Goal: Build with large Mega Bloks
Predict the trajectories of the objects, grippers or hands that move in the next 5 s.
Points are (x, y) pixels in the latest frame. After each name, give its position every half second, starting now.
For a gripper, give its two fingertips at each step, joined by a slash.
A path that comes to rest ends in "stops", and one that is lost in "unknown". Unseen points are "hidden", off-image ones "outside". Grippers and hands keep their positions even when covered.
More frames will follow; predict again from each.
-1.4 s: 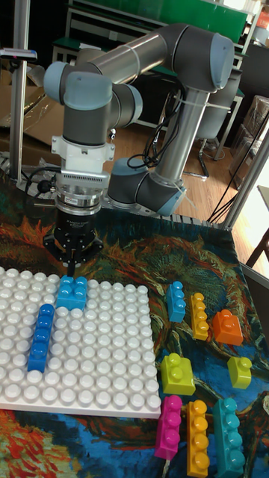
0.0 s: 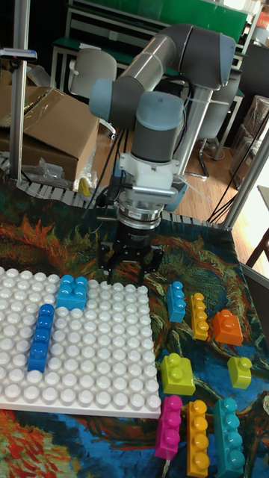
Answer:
light blue three-stud block: (176, 302) (176, 302) (176, 302) (176, 302) (176, 302) (176, 302) (178, 302) (180, 302) (182, 301) (183, 299) (182, 294)
black two-finger gripper: (109, 283)/(141, 285) (126, 287)/(157, 290) (144, 291)/(174, 294) (161, 295)/(191, 299) (163, 295)/(192, 299) (166, 296)/(194, 299) (169, 296)/(195, 299) (173, 297)/(193, 300) (176, 298)/(191, 300) (179, 296)/(192, 298) (177, 292)/(190, 294)

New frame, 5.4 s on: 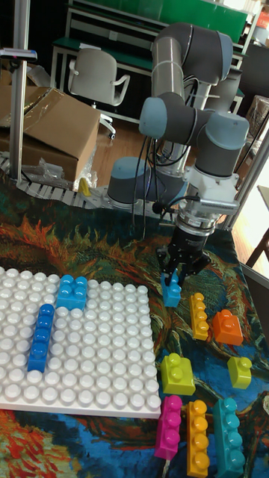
light blue three-stud block: (171, 288) (164, 284) (155, 282) (142, 282) (133, 283) (123, 287) (114, 290) (109, 292) (107, 292) (108, 293) (108, 294)
black two-finger gripper: (167, 285)/(180, 286) (160, 282)/(173, 283) (151, 279)/(164, 281) (138, 280)/(151, 281) (128, 281)/(142, 283) (118, 285)/(132, 286) (109, 289)/(123, 290) (104, 291)/(118, 292) (102, 291)/(116, 292) stops

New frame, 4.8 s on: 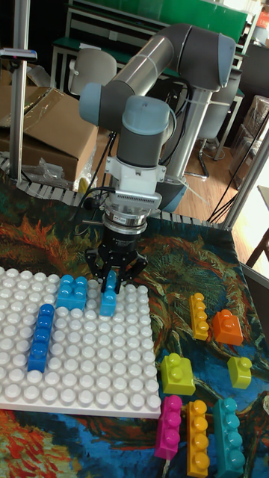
light blue three-stud block: (109, 294) (108, 295) (107, 296) (107, 297) (107, 299) (106, 299) (106, 300) stops
black two-finger gripper: (103, 292)/(117, 294) (102, 293)/(116, 295) (101, 295)/(115, 296) (101, 296)/(115, 297) (101, 297)/(115, 298) (101, 298)/(115, 299) (100, 299)/(114, 300) (100, 300)/(115, 301) (100, 301)/(115, 302) (100, 300)/(114, 301) (103, 295)/(114, 296)

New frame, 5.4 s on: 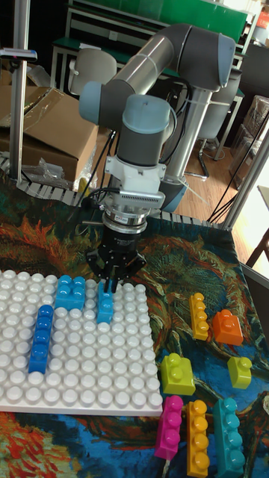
black two-finger gripper: (106, 292)/(113, 293) (108, 293)/(113, 294) (110, 294)/(113, 295) (110, 295)/(113, 295) (110, 295)/(113, 295) (110, 294)/(113, 295) (110, 293)/(113, 294) (109, 293)/(113, 293) (108, 293)/(111, 294) (108, 292)/(112, 293) (112, 291)/(115, 291)

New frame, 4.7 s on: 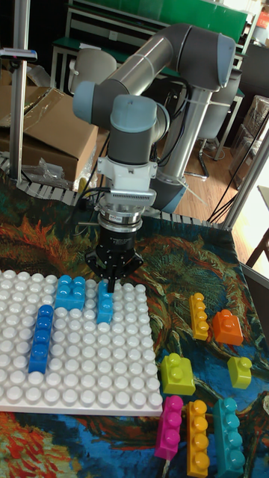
black two-finger gripper: (108, 292)/(112, 292) (114, 290)/(118, 290) (120, 288)/(123, 288) (126, 289)/(137, 290) (133, 291)/(156, 293) (140, 294)/(176, 297) (150, 299)/(185, 302) (156, 301)/(191, 305) (159, 302)/(194, 305) (162, 302)/(196, 306) (165, 302)/(199, 306)

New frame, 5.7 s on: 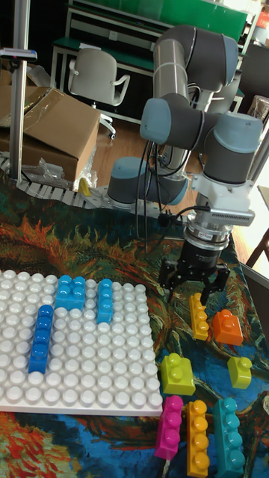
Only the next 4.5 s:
black two-finger gripper: (169, 302)/(203, 305) (175, 302)/(209, 306) (181, 303)/(215, 307) (185, 304)/(218, 309) (184, 307)/(217, 311) (184, 308)/(217, 313) (186, 309)/(218, 314) (188, 309)/(219, 315) (188, 308)/(220, 313) (189, 306)/(220, 312)

